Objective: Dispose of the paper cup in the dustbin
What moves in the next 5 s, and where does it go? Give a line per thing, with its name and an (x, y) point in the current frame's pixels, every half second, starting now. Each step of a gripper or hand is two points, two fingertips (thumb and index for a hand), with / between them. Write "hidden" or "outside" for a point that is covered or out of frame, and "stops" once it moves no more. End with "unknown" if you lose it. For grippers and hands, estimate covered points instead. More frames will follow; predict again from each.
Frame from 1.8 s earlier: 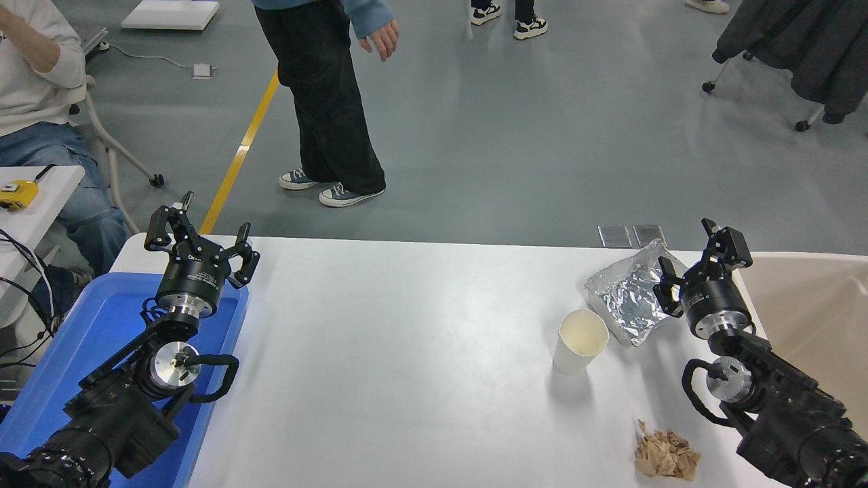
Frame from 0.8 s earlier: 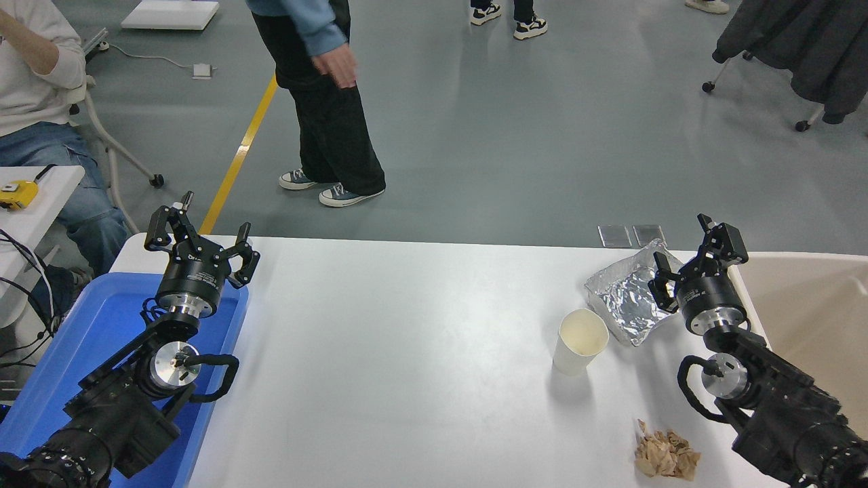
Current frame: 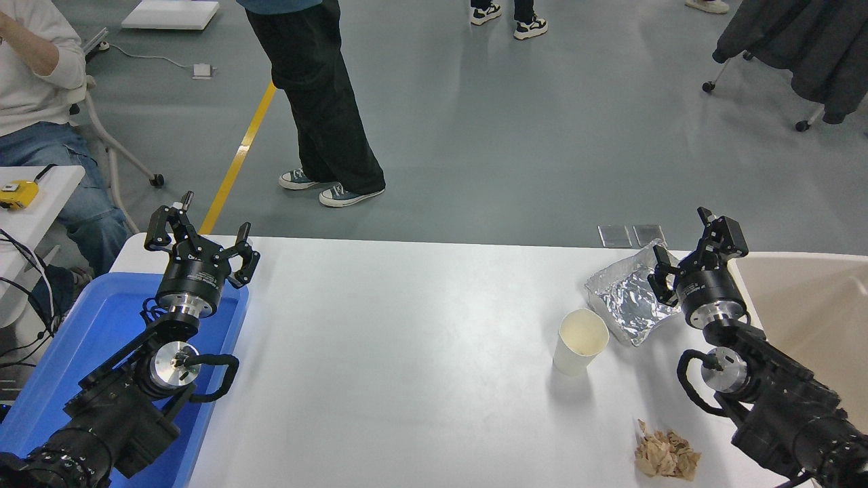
white paper cup: (579, 342) (579, 342) (579, 342) (579, 342) (579, 342) (579, 342) (579, 342) (579, 342) (582, 337) (598, 309) (633, 263)
standing person's left hand: outside outside outside (233, 22)/(228, 28) (232, 76)/(233, 89) (209, 77)/(206, 92) outside outside outside outside outside
standing person's right hand: outside (370, 37)/(382, 47) (341, 52)/(349, 59) (322, 71)/(326, 76) (350, 81)/(353, 89) (340, 89)/(345, 95) outside outside outside outside outside
robot's right gripper: (703, 206)/(662, 241) (687, 198)/(649, 236) (664, 172)/(647, 221) (617, 222)/(637, 259) (604, 282)/(644, 293) (578, 318)/(620, 314) (575, 333)/(617, 322) (581, 331)/(589, 328) (588, 328)/(588, 328) (597, 309)/(597, 309) (644, 243)/(644, 243)

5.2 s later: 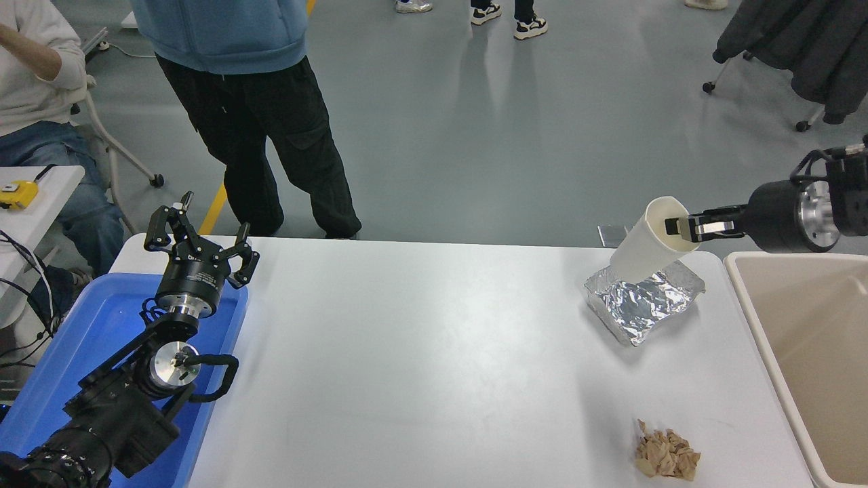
white paper cup: (654, 240) (684, 227) (752, 213) (820, 223) (853, 268) (862, 320) (863, 342) (864, 343) (860, 345) hidden hidden
seated person's hand: outside outside (30, 128)/(44, 138) (26, 108)/(33, 118) outside (19, 69)/(23, 88) outside outside outside outside outside
onlooker's hand: outside outside outside outside (16, 111)/(43, 117) (27, 140)/(46, 143) (27, 143)/(45, 146) (27, 143)/(45, 146) (29, 141)/(43, 153) (25, 136)/(36, 152) (7, 126)/(31, 139)
robot's right gripper: (661, 226)/(661, 226) (691, 211)/(691, 211) (768, 201)/(768, 201) (843, 218)/(843, 218) outside outside outside outside outside outside outside

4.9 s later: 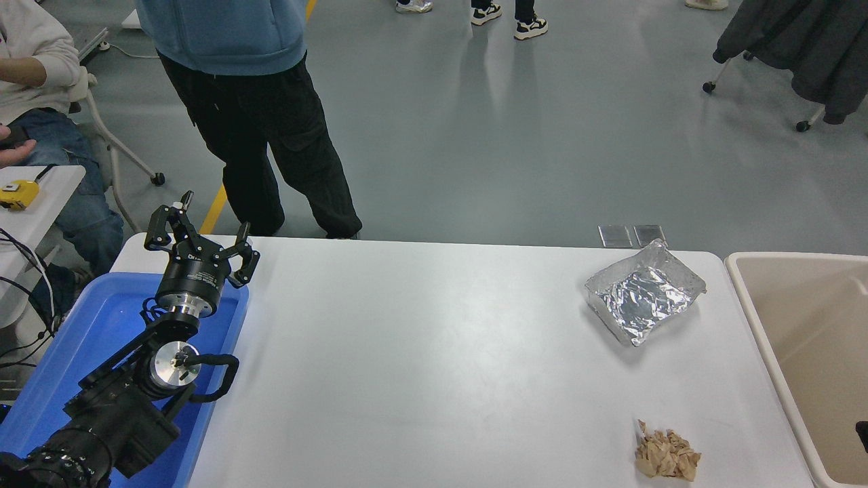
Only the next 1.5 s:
onlooker's hand: (8, 130)/(34, 142) (4, 110)/(20, 128) outside outside
robot's right gripper: outside outside (858, 188)/(805, 231) (749, 143)/(693, 182)

